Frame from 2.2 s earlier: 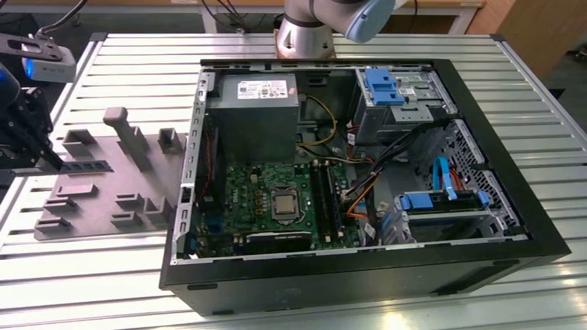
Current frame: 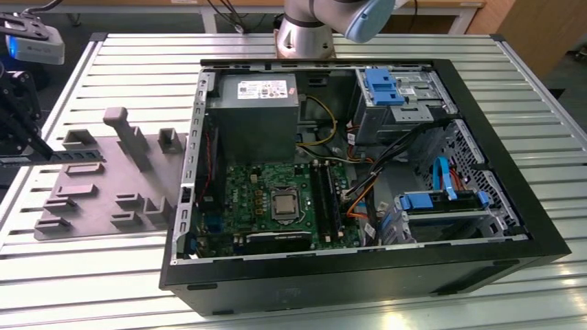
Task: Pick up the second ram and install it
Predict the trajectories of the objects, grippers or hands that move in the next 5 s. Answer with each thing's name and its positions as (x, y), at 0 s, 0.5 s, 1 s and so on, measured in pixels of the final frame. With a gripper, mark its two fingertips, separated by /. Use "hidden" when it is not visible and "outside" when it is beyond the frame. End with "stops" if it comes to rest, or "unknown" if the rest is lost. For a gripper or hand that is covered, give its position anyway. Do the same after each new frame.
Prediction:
blue RAM stick: (51, 159) (51, 159) (51, 159) (49, 156) (46, 153) (43, 150) (41, 146) (38, 143) (35, 139) (33, 138) (30, 136)
gripper: (48, 169)/(47, 172) (47, 169)/(46, 171) (47, 169)/(46, 171) (46, 167)/(44, 170) (43, 165)/(41, 167) (39, 162)/(38, 165) (35, 159)/(34, 161) (31, 155)/(30, 158) (27, 152)/(26, 155) stops

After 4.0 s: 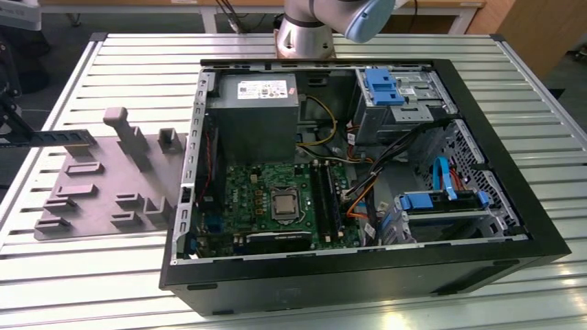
blue RAM stick: (35, 139) (33, 138) (30, 136) (28, 135) (26, 133) (21, 130) (17, 127) (13, 123) (9, 119) stops
gripper: (27, 152)/(26, 155) (27, 151)/(25, 154) (26, 151)/(25, 153) (25, 149)/(23, 152) (22, 147)/(20, 150) (19, 144)/(17, 147) (15, 141)/(13, 144) (11, 137)/(9, 140) stops

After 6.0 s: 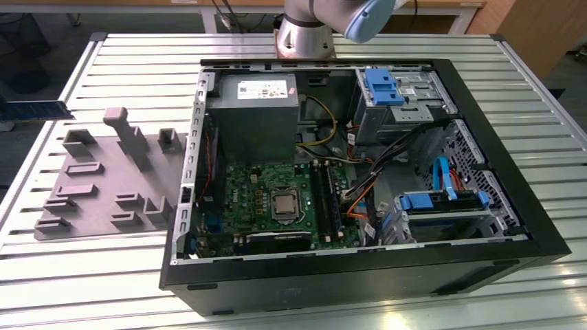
gripper: (0, 126)/outside outside outside outside outside (1, 122)/outside (3, 122)/(1, 124) (5, 122)/(3, 124) (7, 121)/(5, 124) stops

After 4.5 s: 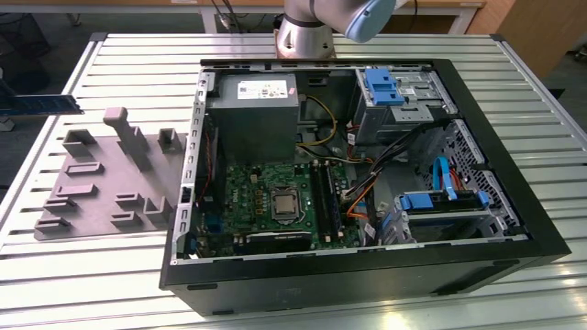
blue RAM stick: (9, 105) (12, 105) (14, 105) (16, 105) (19, 105) (22, 105) (25, 105) (29, 105) (32, 105) (35, 105) (37, 105)
gripper: (9, 121)/(7, 124) (11, 121)/(10, 124) (13, 121)/(12, 124) (16, 121)/(14, 124) (18, 121)/(17, 124) (21, 121)/(20, 123) (25, 120)/(23, 123) (29, 120)/(28, 123) (32, 120)/(31, 123) (35, 120)/(34, 123) (38, 120)/(36, 123)

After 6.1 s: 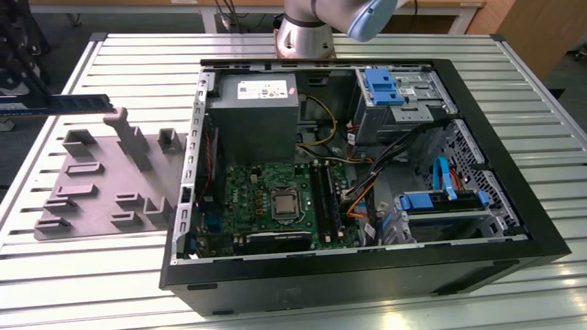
blue RAM stick: (43, 105) (46, 105) (49, 105) (52, 105) (55, 105) (59, 105) (62, 105) (65, 105) (69, 105) (73, 104) (76, 104)
gripper: (44, 119)/(42, 122) (46, 119)/(45, 122) (49, 119)/(47, 122) (52, 119)/(50, 122) (55, 119)/(53, 122) (58, 119)/(57, 121) (61, 118)/(60, 121) (65, 118)/(63, 121) (68, 118)/(66, 121) (70, 118)/(69, 121) (76, 118)/(74, 120)

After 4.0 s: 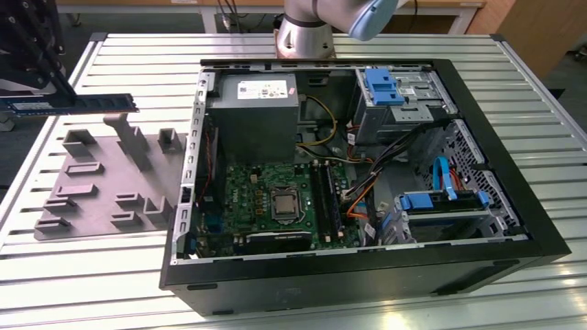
blue RAM stick: (69, 105) (73, 104) (76, 104) (80, 104) (84, 104) (87, 104) (91, 104) (94, 104) (98, 103) (102, 103) (106, 103)
gripper: (68, 118)/(66, 121) (70, 118)/(69, 121) (76, 118)/(74, 120) (79, 117)/(77, 120) (82, 117)/(81, 120) (85, 117)/(84, 120) (88, 117)/(87, 120) (93, 117)/(91, 119) (97, 116)/(96, 119) (101, 116)/(100, 119) (104, 116)/(103, 119)

